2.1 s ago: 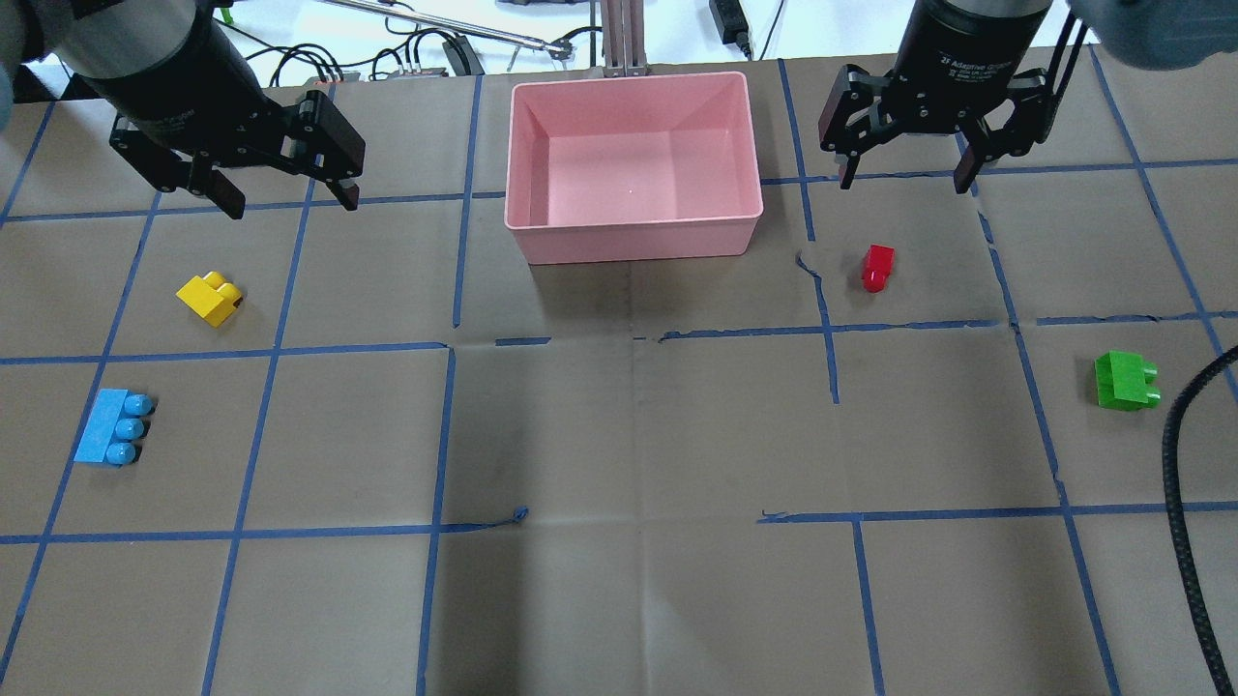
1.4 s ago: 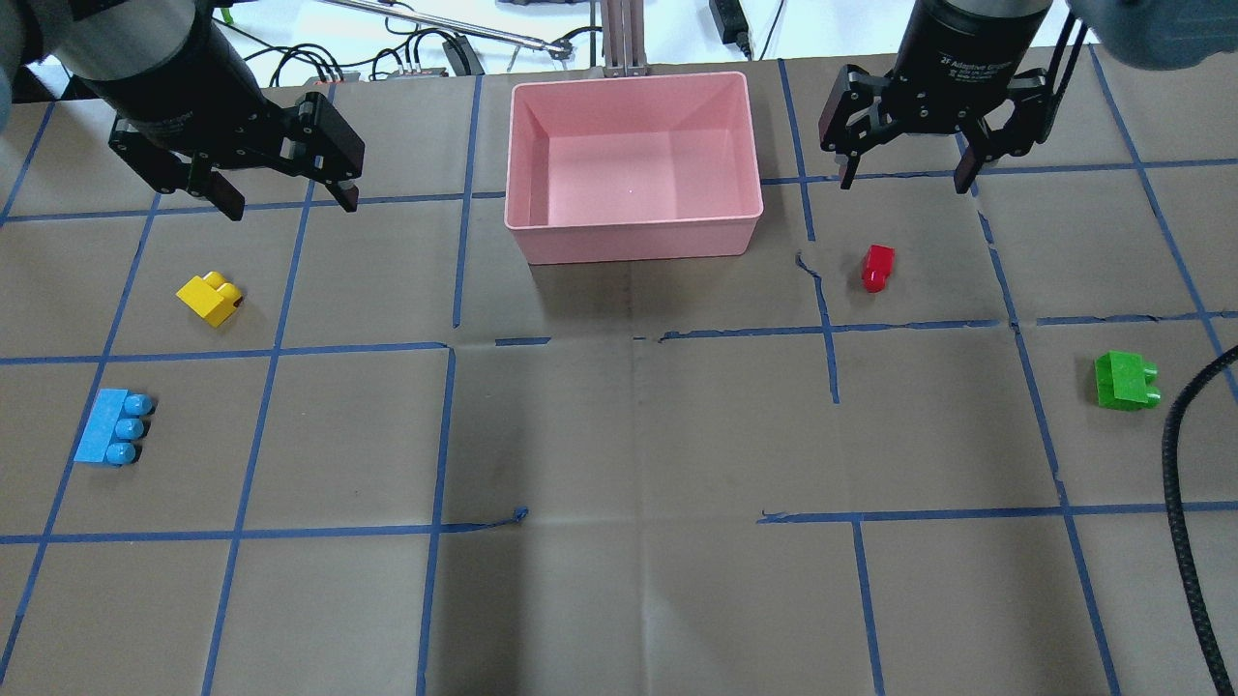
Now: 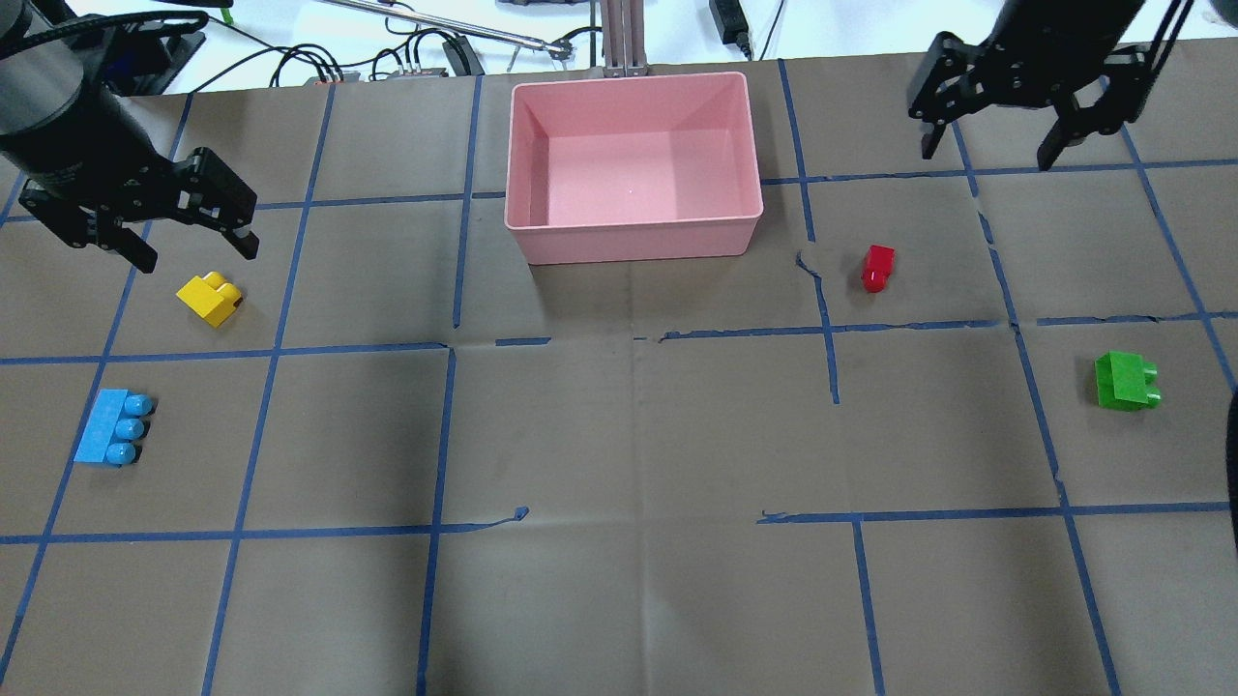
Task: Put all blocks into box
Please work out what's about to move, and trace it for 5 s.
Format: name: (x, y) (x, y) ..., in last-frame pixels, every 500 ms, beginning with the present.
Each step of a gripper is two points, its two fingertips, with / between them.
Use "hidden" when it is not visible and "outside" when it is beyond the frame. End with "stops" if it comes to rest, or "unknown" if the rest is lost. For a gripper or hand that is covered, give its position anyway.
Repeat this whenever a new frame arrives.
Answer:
blue block: (114, 427) (114, 427) (114, 427) (114, 427) (114, 427) (111, 427) (99, 417) (93, 390) (132, 339) (207, 260) (375, 167)
green block: (1126, 381) (1126, 381) (1126, 381) (1126, 381) (1126, 381) (1126, 381) (1126, 381) (1135, 370) (1153, 331) (1167, 269) (1117, 206)
robot's left gripper: (157, 263)/(251, 249) (76, 289)/(156, 286) (53, 312)/(123, 319) (68, 362)/(131, 374) (87, 414)/(147, 422) (97, 428)/(146, 434) (117, 427)/(129, 428) (114, 400)/(124, 401) (159, 345)/(170, 345) (261, 239)/(273, 239) (412, 152)/(423, 152)
robot's right gripper: (918, 154)/(1024, 164) (1136, 162)/outside (1235, 229)/outside (1170, 299)/outside (1123, 338)/(1206, 353) (1097, 362)/(1174, 376) (1088, 378)/(1161, 392) (1101, 381)/(1152, 391) (1133, 336)/(1187, 345) (1136, 257)/(1196, 263) (1076, 198)/(1139, 197)

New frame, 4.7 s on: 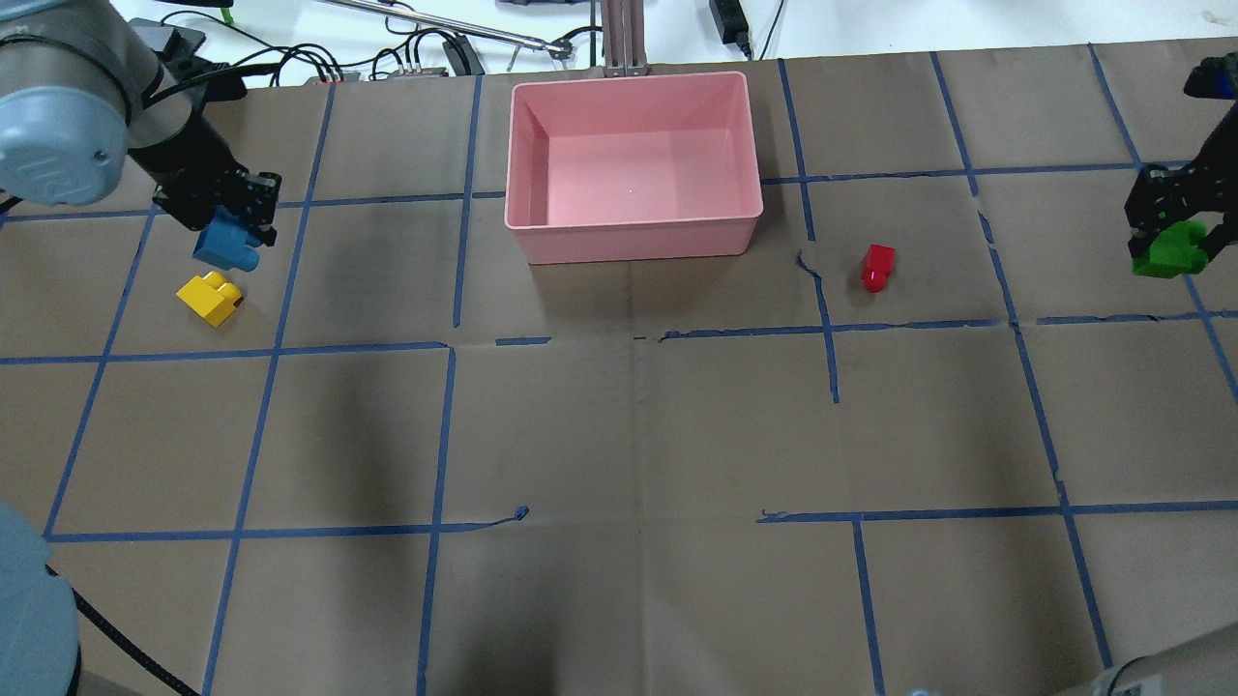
blue block: (232, 234) (448, 133) (544, 142) (575, 184) stops
green block: (1172, 247) (1088, 184) (1074, 180) (1072, 180) (979, 144) (865, 115) (743, 106) (689, 160) (712, 197) stops
robot's left gripper: (312, 208)/(323, 208) (465, 132)/(476, 132) (568, 132)/(582, 132) (530, 143)/(587, 142) (365, 149)/(435, 137) (194, 230)/(265, 209) (126, 267)/(196, 245) (148, 274)/(211, 249) (165, 282)/(228, 259) (175, 299)/(235, 277) (184, 309)/(236, 291)
robot's right gripper: (1121, 233)/(1183, 237) (1055, 191)/(1119, 189) (1038, 188)/(1100, 186) (1036, 189)/(1099, 187) (959, 164)/(1019, 165) (814, 107)/(868, 109) (689, 124)/(736, 128) (647, 153)/(707, 159) (658, 134)/(728, 139) (748, 109)/(826, 107) (838, 96)/(919, 92)

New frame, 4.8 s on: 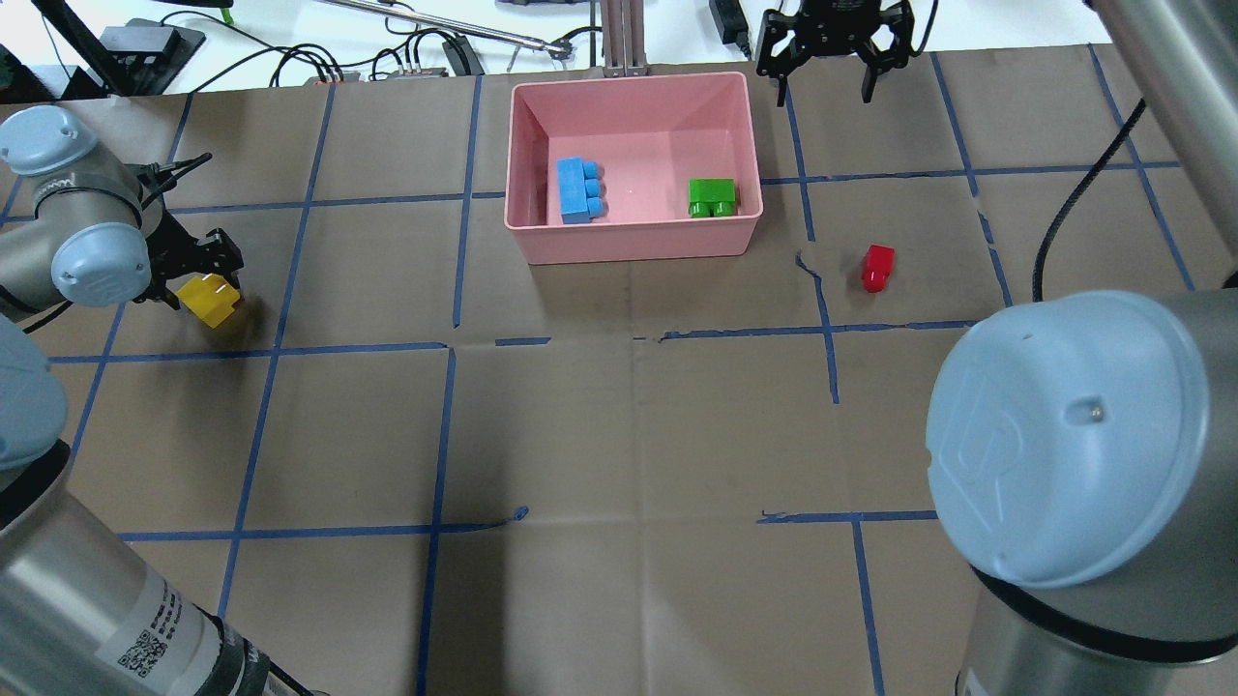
yellow block: (209, 298) (204, 300) (204, 295) (214, 270) (264, 229) (386, 164) (502, 130) (546, 170) (555, 217) stops
red block: (876, 267) (876, 267) (876, 267) (876, 267) (876, 267) (878, 267) (885, 249) (905, 194) (922, 133) (876, 106) (772, 103)
robot's left gripper: (184, 306)/(236, 288) (187, 311)/(235, 295) (190, 311)/(231, 298) (186, 295)/(229, 282) (262, 235)/(306, 217) (393, 156)/(425, 123) (495, 144)/(521, 107) (534, 164)/(565, 119) (512, 174)/(560, 122) (420, 209)/(491, 167) (354, 200)/(446, 177)
robot's right gripper: (815, 97)/(895, 93) (866, 127)/(949, 126) (869, 191)/(944, 194) (861, 240)/(930, 245) (852, 262)/(917, 267) (850, 265)/(906, 270) (868, 261)/(893, 263) (885, 205)/(912, 207) (910, 136)/(940, 138) (875, 112)/(906, 112) (746, 106)/(775, 106)

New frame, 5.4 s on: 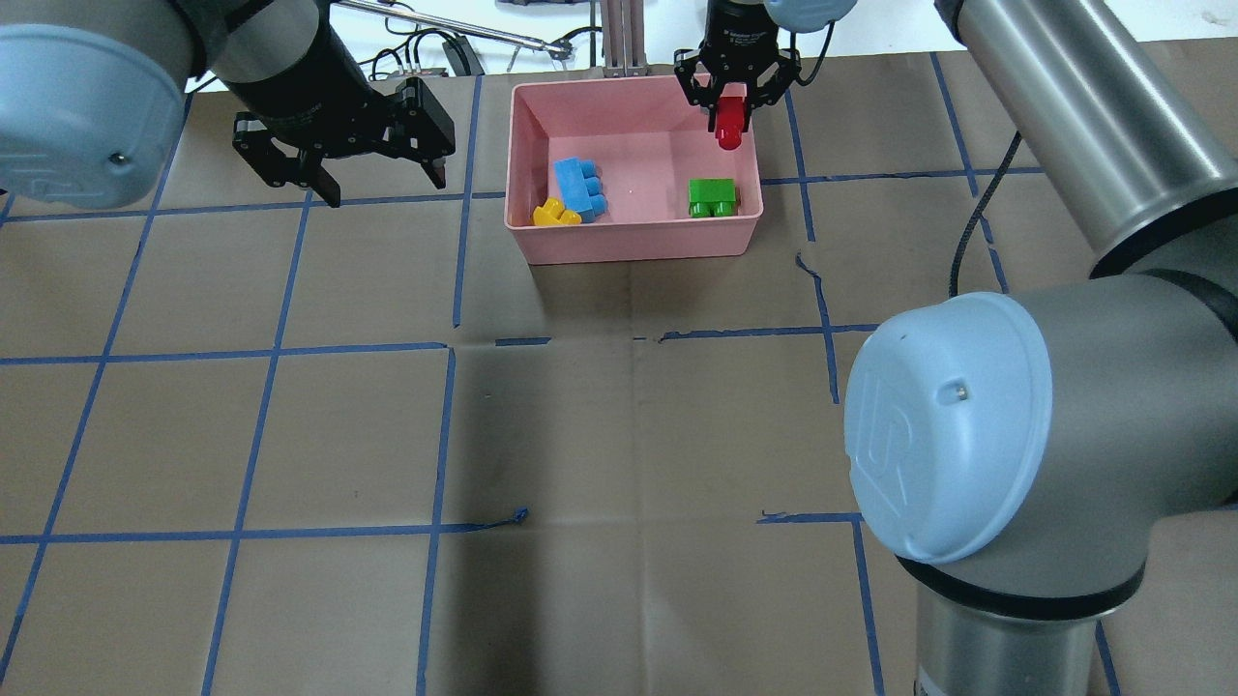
red block: (729, 122) (723, 142) (702, 149) (689, 151) (691, 162) (695, 176) (696, 176) (697, 180) (697, 183) (671, 205) (671, 205)
robot's left gripper: (327, 198)/(424, 182) (297, 203)/(398, 192) (282, 197)/(387, 186) (279, 199)/(385, 188) (275, 203)/(382, 192) (268, 201)/(375, 192) (261, 201)/(370, 193) (253, 200)/(363, 193) stops
robot's right gripper: (706, 133)/(738, 133) (686, 145)/(752, 145) (660, 158)/(727, 157) (635, 162)/(697, 151) (637, 170)/(701, 163) (643, 182)/(708, 183) (643, 177)/(708, 183) (644, 180)/(709, 186) (646, 182)/(711, 191) (646, 178)/(710, 191) (659, 156)/(724, 170)

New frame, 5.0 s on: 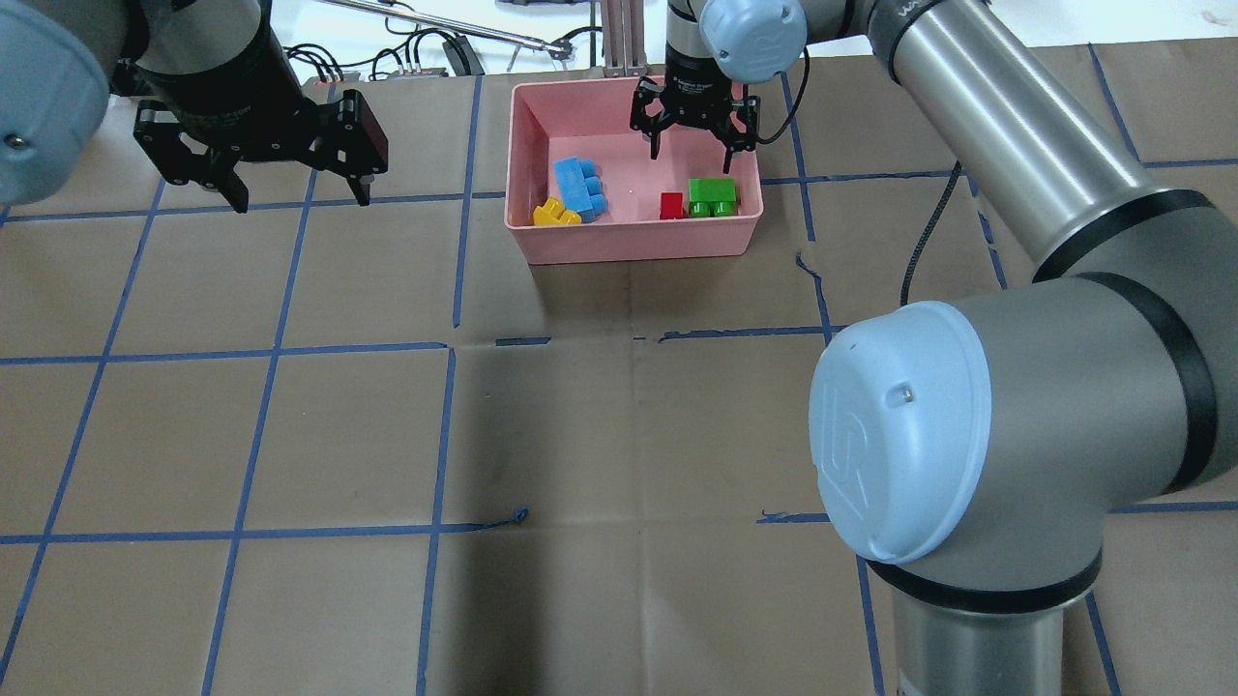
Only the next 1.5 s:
robot's right gripper: (660, 155)/(726, 168) (762, 118)/(842, 122) (869, 165)/(965, 161) (869, 182)/(974, 183)

